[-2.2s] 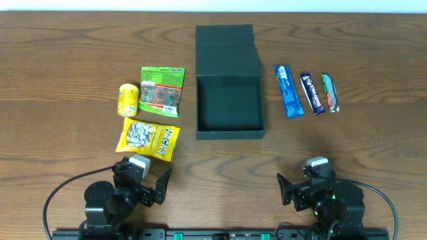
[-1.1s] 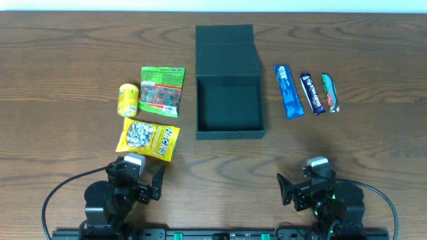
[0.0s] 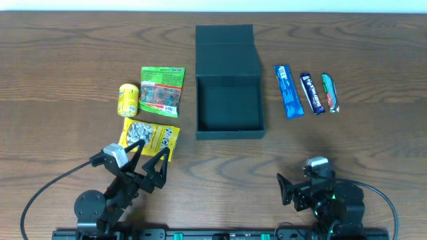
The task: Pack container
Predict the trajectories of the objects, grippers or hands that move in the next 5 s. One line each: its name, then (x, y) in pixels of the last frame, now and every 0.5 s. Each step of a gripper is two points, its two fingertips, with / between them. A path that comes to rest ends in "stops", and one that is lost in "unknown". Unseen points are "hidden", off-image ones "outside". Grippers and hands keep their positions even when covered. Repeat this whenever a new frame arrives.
green candy bag: (162, 91) (162, 91) (162, 91) (161, 90) (159, 88) (162, 89) (166, 92) (169, 93) (167, 92) (170, 85) (176, 73)
robot's left gripper: (144, 144)/(168, 154) (128, 130)/(158, 129) (140, 84)/(170, 89) (152, 88)/(173, 93) (163, 88)/(164, 88) (170, 90)/(170, 91) (173, 91)/(174, 92) (169, 79)/(174, 80) (159, 88)/(184, 98) (162, 88)/(168, 90) (164, 87)/(166, 87)

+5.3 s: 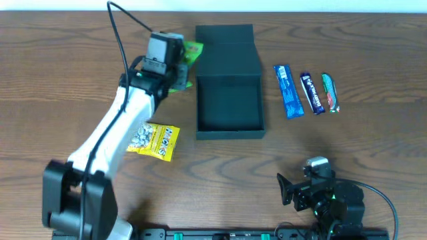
green candy bag: (179, 66) (200, 81) (219, 99) (221, 105) stops
robot's left gripper: (179, 66)/(180, 66) (220, 87)/(221, 87) (219, 98)/(234, 95) (210, 93)/(242, 94) (207, 91)/(239, 94) (206, 92)/(238, 96) (205, 93)/(237, 97) (205, 94)/(236, 98) (195, 93)/(226, 96) stops
robot's right gripper: (279, 175)/(309, 166) (279, 175)/(309, 166) (279, 175)/(309, 166) (279, 175)/(309, 166) (279, 175)/(309, 166) (280, 159)/(306, 155) (281, 152)/(303, 150) (284, 127)/(310, 128) (283, 97)/(312, 104) (289, 83)/(320, 88) (281, 80)/(306, 81)

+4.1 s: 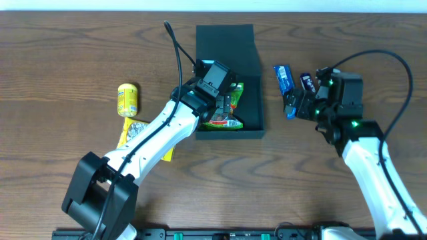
bright blue snack pack: (288, 91) (288, 91) (288, 91) (288, 91) (290, 82) (274, 77) (249, 95) (249, 99) (250, 104) stops
robot's left gripper: (194, 93)/(225, 96) (194, 93)/(225, 96) (194, 93)/(225, 96) (194, 93)/(225, 96) (189, 90)/(220, 93) (157, 80)/(191, 78) (159, 85)/(193, 84) (159, 85)/(193, 84) (118, 76)/(153, 74) (121, 121)/(151, 111) (134, 139)/(150, 114)
robot's right gripper: (285, 94)/(315, 101) (288, 80)/(319, 85) (278, 84)/(302, 84) (280, 92)/(293, 92) (283, 87)/(294, 87) (248, 78)/(261, 78) (241, 95)/(253, 96) (236, 94)/(265, 97) (265, 95)/(296, 97) (286, 87)/(316, 95) (283, 88)/(313, 96)

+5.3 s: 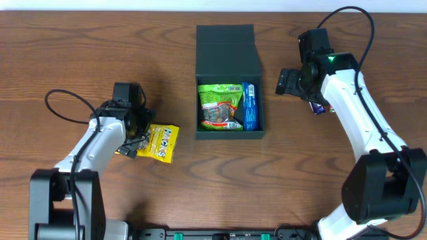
yellow candy bag: (148, 140) (147, 135) (178, 120) (209, 104) (217, 101) (214, 104) stops
robot's left gripper: (135, 143)/(149, 116) (145, 132)/(147, 129) (177, 92)/(181, 91) (224, 82)/(228, 83) (210, 86)/(238, 97) (165, 68)/(197, 72) (153, 78)/(184, 78) (153, 79)/(184, 79) (153, 80)/(184, 80) (153, 80)/(184, 80) (136, 81)/(168, 82)
robot's right gripper: (283, 88)/(313, 96) (283, 88)/(314, 97) (297, 89)/(328, 101) (305, 92)/(336, 105) (304, 93)/(335, 106) (266, 85)/(266, 85) (221, 85)/(221, 85) (218, 97)/(218, 97) (207, 99)/(207, 99) (207, 102)/(207, 102) (275, 85)/(275, 85)

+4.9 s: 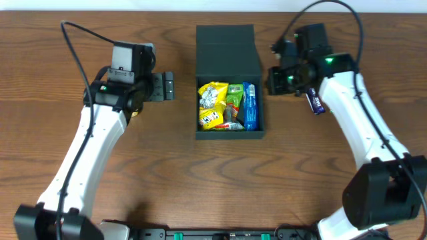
small yellow bottle: (127, 100) (127, 100) (127, 100) (151, 80) hidden (239, 109) stops
dark purple chocolate bar: (312, 93) (312, 93) (312, 93) (312, 93) (312, 93) (312, 93) (312, 93) (312, 93) (311, 94) (283, 89) (256, 93)
robot's left gripper: (142, 79)/(174, 80) (112, 98)/(141, 90) (121, 106)/(137, 102) (130, 103)/(145, 100) (236, 105)/(251, 107) (228, 108)/(258, 110) (182, 95)/(214, 94) (173, 92)/(205, 91) (173, 91)/(205, 91) (173, 92)/(204, 92) (172, 96)/(203, 96)
robot's right gripper: (265, 84)/(265, 84) (280, 88)/(280, 88) (280, 88)/(280, 88) (291, 83)/(313, 85) (314, 89)/(344, 99) (315, 90)/(345, 100) (319, 87)/(343, 91) (307, 90)/(324, 91) (310, 95)/(316, 95) (284, 95)/(286, 95) (250, 93)/(253, 93)

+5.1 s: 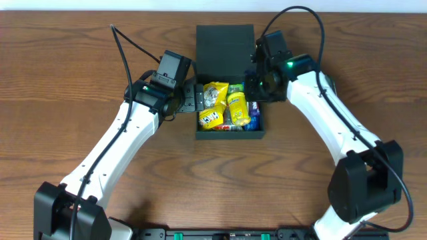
dark purple chocolate bar: (252, 94) (254, 104) stops
green and red candy bar: (330, 93) hidden (330, 93) (330, 93) (330, 93) (323, 92) (268, 49) (234, 73) (235, 79) stops
robot's left gripper: (171, 96)/(203, 96) (171, 97)/(203, 96) (171, 97)/(203, 97) (171, 96)/(203, 96) (171, 96)/(203, 96) (171, 96)/(203, 96) (168, 95)/(200, 96) (146, 79)/(182, 82) stops
robot's right gripper: (247, 93)/(256, 94) (279, 82)/(305, 86) (332, 77)/(357, 80) (322, 94)/(343, 95) (319, 96)/(336, 98) (321, 96)/(324, 97) (268, 58)/(271, 56) (239, 77)/(241, 73) (234, 85)/(246, 56) (226, 69)/(226, 69) (229, 71)/(229, 71)

